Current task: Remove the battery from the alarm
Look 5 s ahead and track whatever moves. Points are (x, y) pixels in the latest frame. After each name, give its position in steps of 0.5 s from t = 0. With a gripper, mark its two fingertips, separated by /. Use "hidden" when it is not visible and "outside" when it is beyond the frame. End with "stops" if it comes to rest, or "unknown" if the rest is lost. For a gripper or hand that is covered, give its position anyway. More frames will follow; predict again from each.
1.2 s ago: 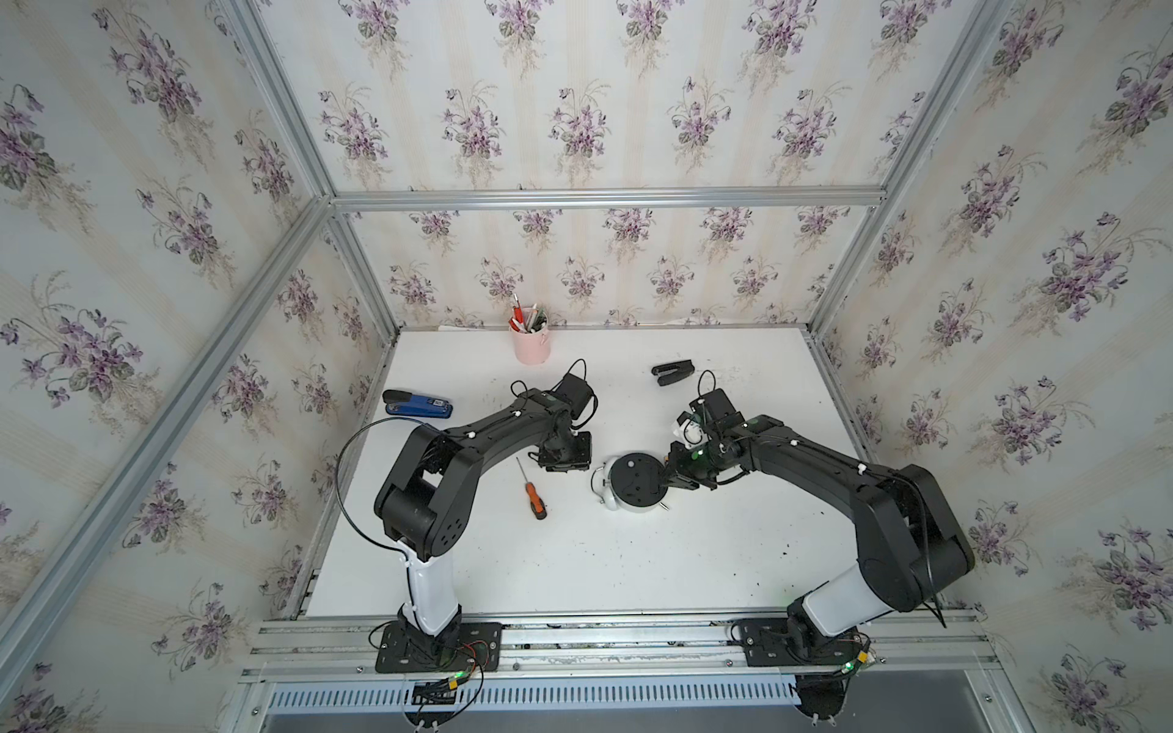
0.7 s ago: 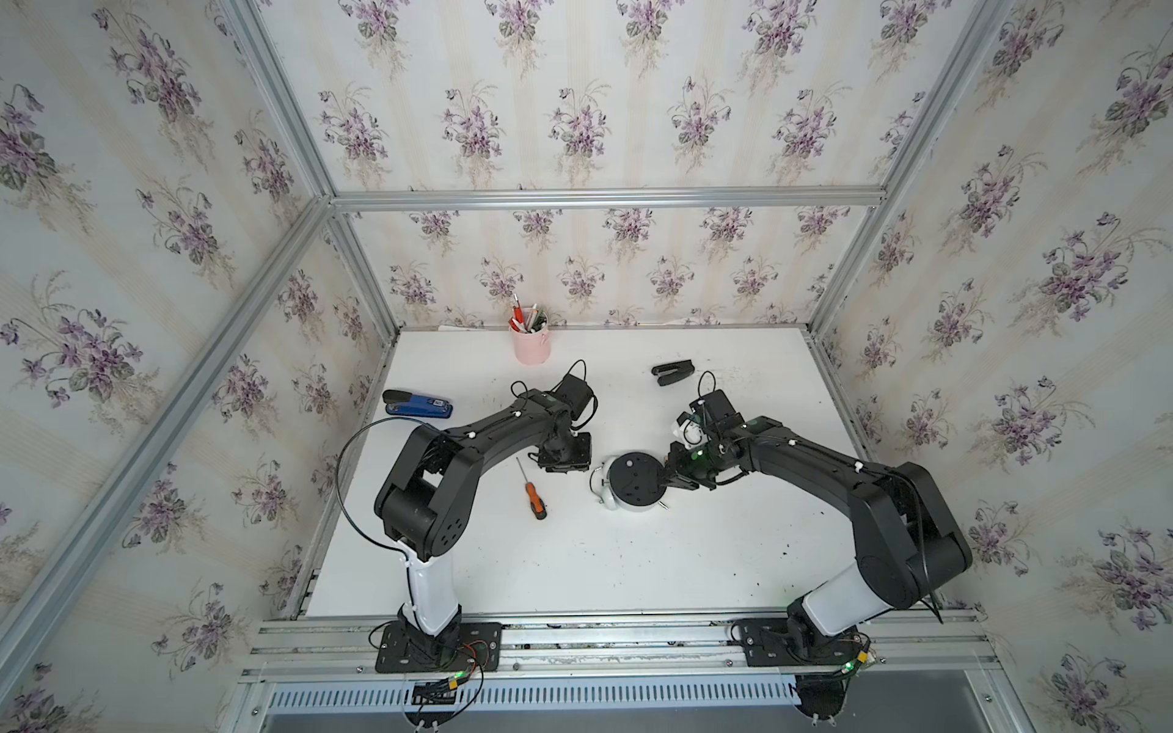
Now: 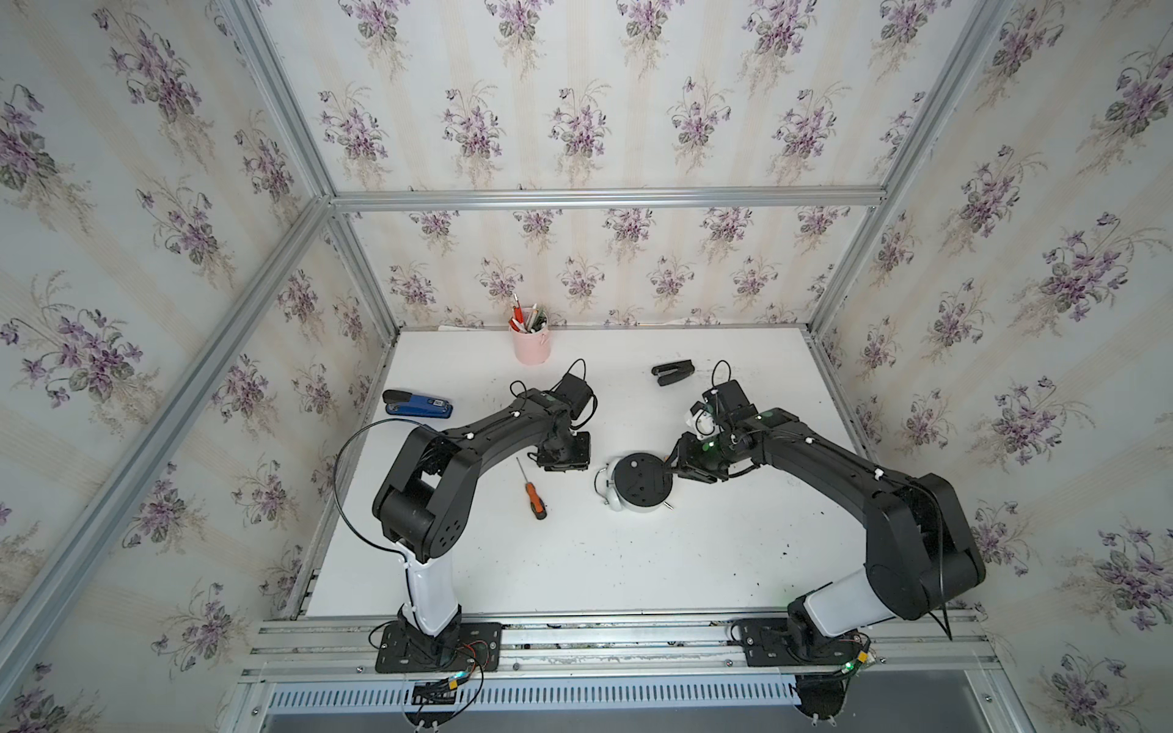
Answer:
white twin-bell alarm clock: (636, 480) (636, 480) (636, 480) (635, 479) (633, 479) (632, 478) (632, 478) (632, 478) (632, 477) (616, 469) (576, 449)
robot's left gripper: (567, 468)/(585, 467) (566, 468)/(584, 467) (566, 467)/(584, 467) (565, 466)/(584, 466) (564, 459)/(586, 458) (554, 470)/(590, 464) (574, 479)/(603, 464) (577, 483)/(596, 472) (591, 477)/(603, 471) (592, 477)/(594, 476) (578, 432)/(579, 432)

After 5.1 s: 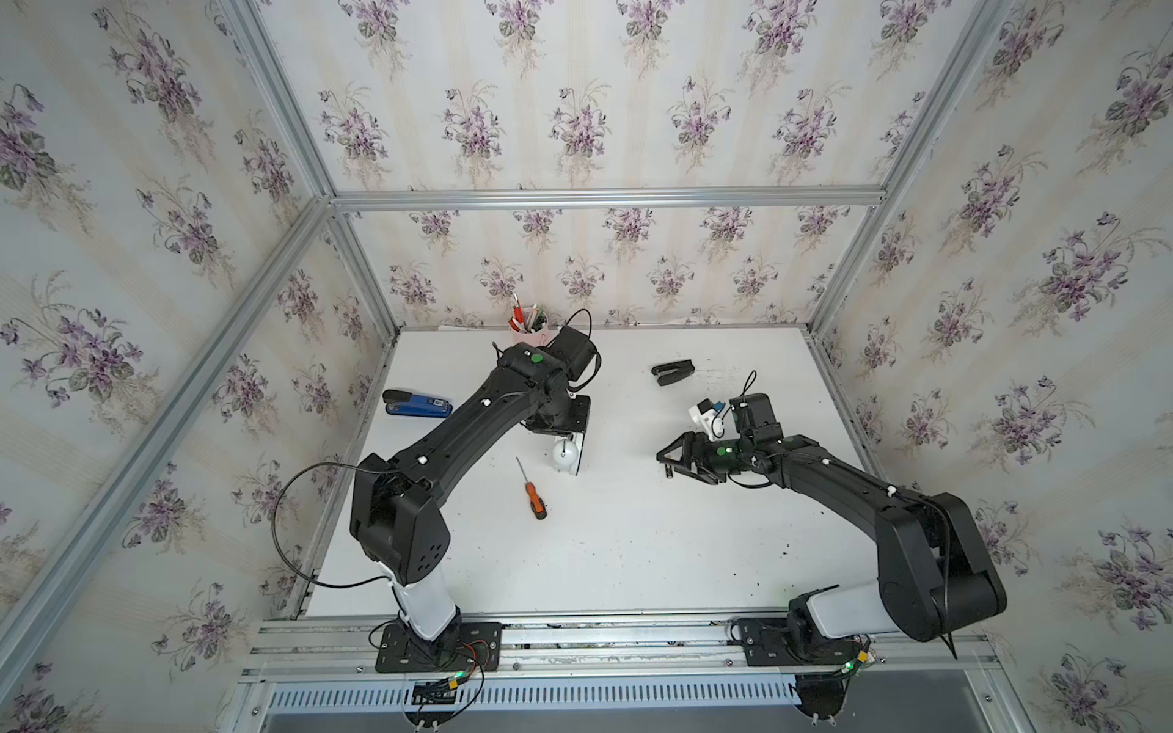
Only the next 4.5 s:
white twin-bell alarm clock: (568, 445) (585, 471) (604, 484) (603, 488) (606, 484) (610, 471) stops
robot's left gripper: (570, 430)/(571, 431) (585, 447)/(586, 448) (613, 474)/(614, 475) (624, 520)/(626, 522) (633, 527)/(634, 529) (620, 496)/(633, 535) (539, 406)/(590, 430) (388, 464)/(439, 447) (420, 442)/(466, 433) (436, 425)/(481, 423)
robot's right gripper: (658, 457)/(674, 467) (677, 460)/(693, 470) (693, 469)/(708, 481) (714, 451)/(730, 466) (723, 445)/(740, 463) (723, 445)/(739, 463) (751, 408)/(781, 424) (761, 440)/(802, 452) (748, 417)/(792, 422) (749, 417)/(793, 421)

